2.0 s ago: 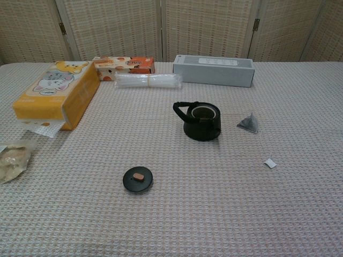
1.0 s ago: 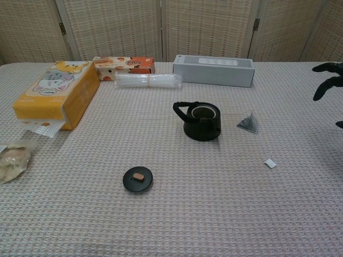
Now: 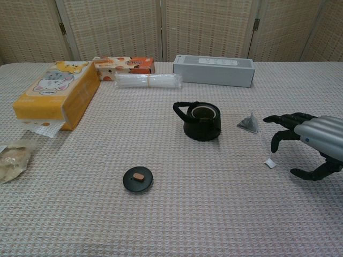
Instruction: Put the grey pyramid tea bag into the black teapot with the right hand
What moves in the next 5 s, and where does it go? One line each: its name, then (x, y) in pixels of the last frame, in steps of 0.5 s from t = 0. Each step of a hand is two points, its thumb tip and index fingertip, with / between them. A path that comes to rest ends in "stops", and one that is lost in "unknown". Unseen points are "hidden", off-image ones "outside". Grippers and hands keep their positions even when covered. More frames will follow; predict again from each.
grey pyramid tea bag: (249, 124) (249, 124) (249, 124) (249, 124) (249, 126) (248, 135) (236, 119) (221, 92) (213, 102) (214, 112) (208, 108)
right robot hand: (291, 171)/(273, 152) (280, 167)/(269, 153) (274, 170)/(263, 156) (272, 168)/(267, 160) (271, 151)/(269, 143) (262, 90)/(261, 81) (247, 43)/(247, 35) (230, 27)/(231, 19) (218, 33)/(219, 25) (215, 38)/(215, 30) (211, 38)/(211, 31)

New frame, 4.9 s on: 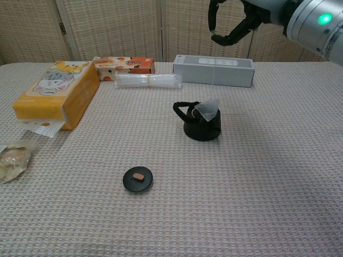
grey pyramid tea bag: (208, 109) (206, 101) (203, 105) (202, 110) stops
right robot hand: (212, 37)/(212, 30) (206, 40)/(206, 33) (204, 49)/(203, 42) (214, 62)/(213, 55) (239, 77)/(238, 69) (248, 107)/(226, 77) (264, 95)/(223, 69) (262, 81)/(220, 70) (246, 87)/(216, 88) (238, 98)/(209, 100) (231, 107)/(204, 108)

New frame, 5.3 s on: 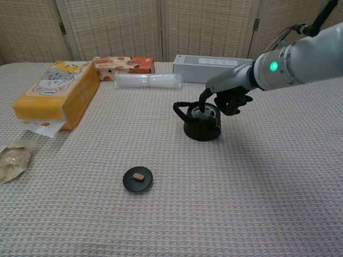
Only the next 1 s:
right robot hand: (227, 111)/(203, 112) (230, 109)/(204, 111) (288, 74)/(236, 53)

